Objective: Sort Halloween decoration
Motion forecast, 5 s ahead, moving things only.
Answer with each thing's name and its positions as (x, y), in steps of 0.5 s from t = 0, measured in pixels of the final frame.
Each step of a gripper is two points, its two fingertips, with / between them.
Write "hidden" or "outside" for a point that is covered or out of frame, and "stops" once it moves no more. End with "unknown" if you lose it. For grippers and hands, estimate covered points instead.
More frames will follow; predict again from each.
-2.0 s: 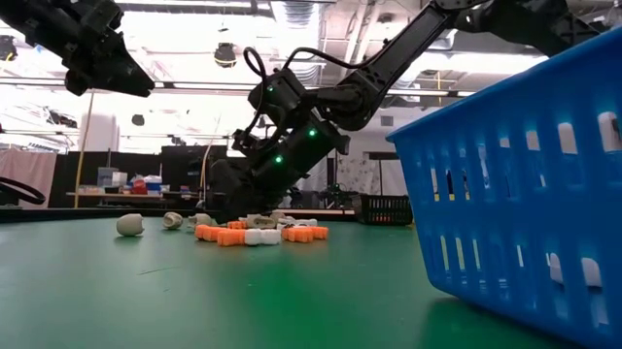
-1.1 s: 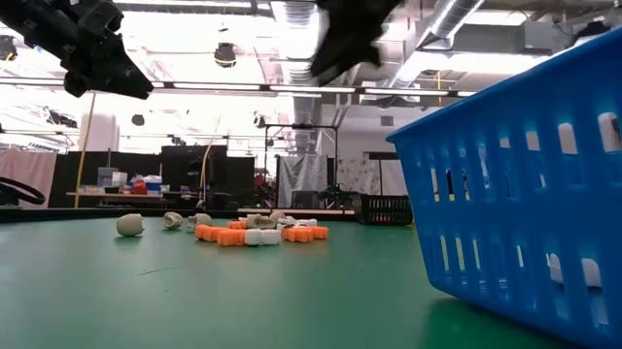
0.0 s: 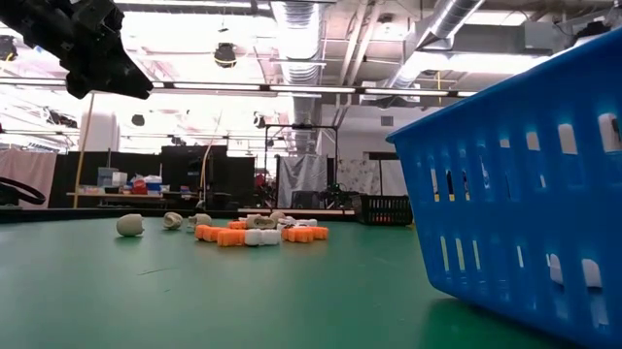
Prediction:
robot's left gripper: (149, 96)/(152, 89) (150, 95)/(154, 88) (152, 92)/(156, 84) (159, 79)/(163, 70) (159, 81)/(162, 71) (159, 80)/(162, 70) (159, 82)/(163, 72) (168, 92)/(171, 83) (180, 45)/(180, 32) (162, 41)/(161, 29) (153, 27)/(151, 14)
robot's right gripper: outside outside outside (409, 21)/(419, 21) (347, 7)/(347, 15) (319, 40)/(320, 53) (305, 21)/(306, 39) (319, 2)/(319, 20) outside/(372, 3) outside outside

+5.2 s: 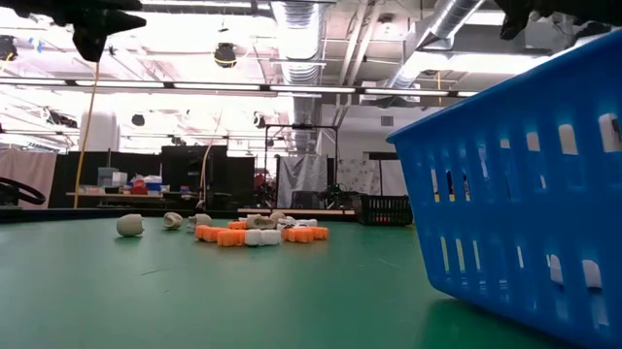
white ghost decoration: (305, 223) (305, 223) (305, 223) (305, 222) (304, 221) (305, 219) (307, 219) (338, 104) hidden hidden hidden
robot's left gripper: (146, 26)/(143, 12) (143, 40)/(141, 27) (151, 46)/(147, 33) (149, 50)/(145, 37) (149, 52)/(145, 38) stops
robot's right gripper: outside (433, 17)/(428, 36) (344, 95)/(349, 105) (299, 165)/(306, 168) (302, 214)/(308, 212) (312, 229)/(315, 228) (317, 232)/(317, 232) (327, 119)/(327, 120) outside outside outside

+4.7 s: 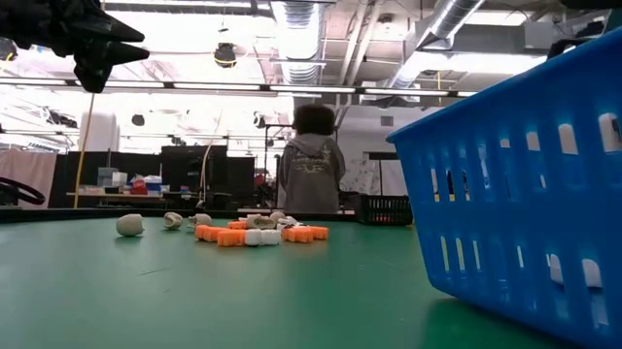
white ghost decoration: (289, 221) (289, 221) (289, 221) (289, 221) (289, 221) (289, 221) (287, 209) (286, 196) (287, 166) (345, 14) hidden
robot's left gripper: (148, 56)/(145, 42) (148, 56)/(145, 42) (148, 57)/(145, 43) (151, 52)/(148, 38) (151, 55)/(150, 42) (151, 58)/(149, 46) (150, 64)/(149, 52) stops
robot's right gripper: outside outside outside (329, 32)/(326, 50) (326, 112)/(328, 115) (293, 169)/(294, 169) (285, 219)/(285, 217) (299, 233)/(299, 233) (293, 163)/(293, 163) (357, 16)/(357, 18) outside

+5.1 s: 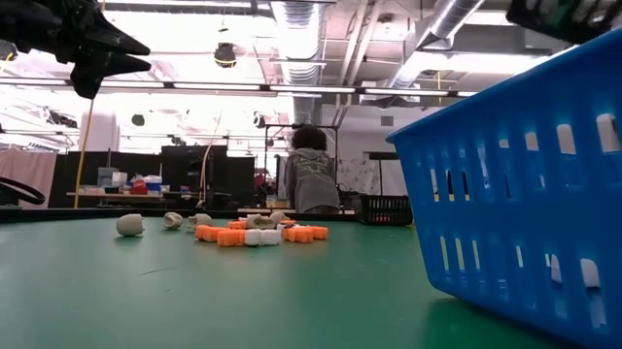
robot's left gripper: (150, 67)/(150, 55) (149, 71)/(149, 59) (149, 71)/(149, 59) (149, 73)/(150, 61) (149, 74)/(150, 63) (149, 74)/(150, 62) (149, 74)/(150, 62) (149, 74)/(150, 63) (148, 80)/(150, 69) stops
robot's right gripper: outside outside (388, 31)/(385, 57) (271, 132)/(280, 137) (283, 215)/(294, 217) (303, 232)/(314, 233) (295, 220)/(295, 220) (306, 133)/(306, 133) (288, 177)/(303, 177) (294, 232)/(309, 230) (300, 217)/(301, 217)

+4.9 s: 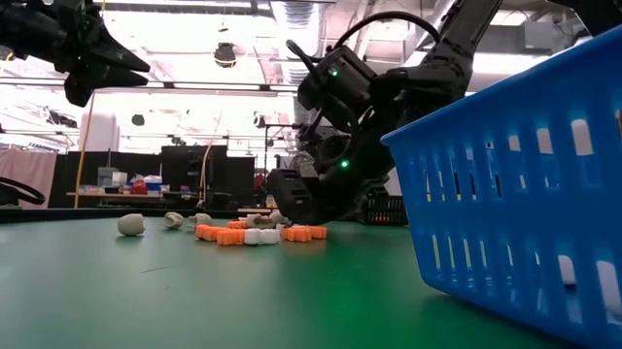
robot's right gripper: (303, 226)/(304, 225) (322, 141)/(322, 141) (379, 155)/(380, 155) (372, 177)/(384, 177) (290, 138)/(297, 141) (266, 194)/(275, 195) (274, 216)/(283, 216) (272, 203)/(280, 203) (275, 219)/(284, 218) (284, 226)/(288, 225) (294, 174)/(295, 174)

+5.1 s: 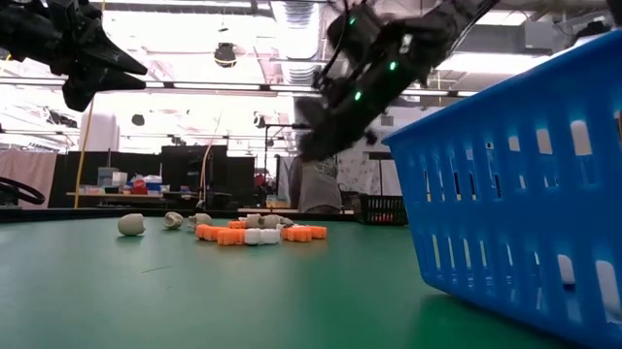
small beige skull: (275, 222) (275, 222) (275, 222) (275, 222) (274, 222) (272, 222) (289, 192) (335, 121) hidden hidden hidden
robot's right gripper: (306, 158)/(307, 158) (373, 151)/(374, 151) (371, 186)/(381, 188) (322, 135)/(328, 139) (260, 181)/(265, 181) (267, 226)/(271, 224) (272, 223)/(274, 222) (295, 137)/(296, 139) outside outside outside

